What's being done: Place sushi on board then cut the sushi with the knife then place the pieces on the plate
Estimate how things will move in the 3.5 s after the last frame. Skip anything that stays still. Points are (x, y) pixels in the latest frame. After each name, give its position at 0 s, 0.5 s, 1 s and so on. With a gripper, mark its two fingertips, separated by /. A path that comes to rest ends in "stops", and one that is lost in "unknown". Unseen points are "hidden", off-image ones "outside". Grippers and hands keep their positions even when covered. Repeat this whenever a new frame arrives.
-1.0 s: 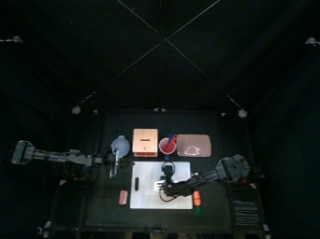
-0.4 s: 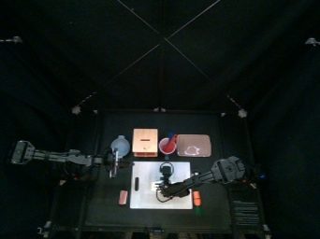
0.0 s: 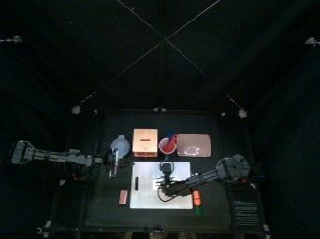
left gripper: (134, 163)/(134, 165) (134, 163)/(134, 165) (134, 163)/(134, 165) (132, 162)/(132, 164) (130, 162)/(130, 164) stops
right gripper: (158, 183)/(170, 182) (161, 177)/(171, 172) (170, 155)/(176, 147) (169, 149)/(174, 145) (167, 144)/(172, 144) (165, 141)/(170, 143) (164, 142)/(169, 144) (163, 143)/(168, 144)

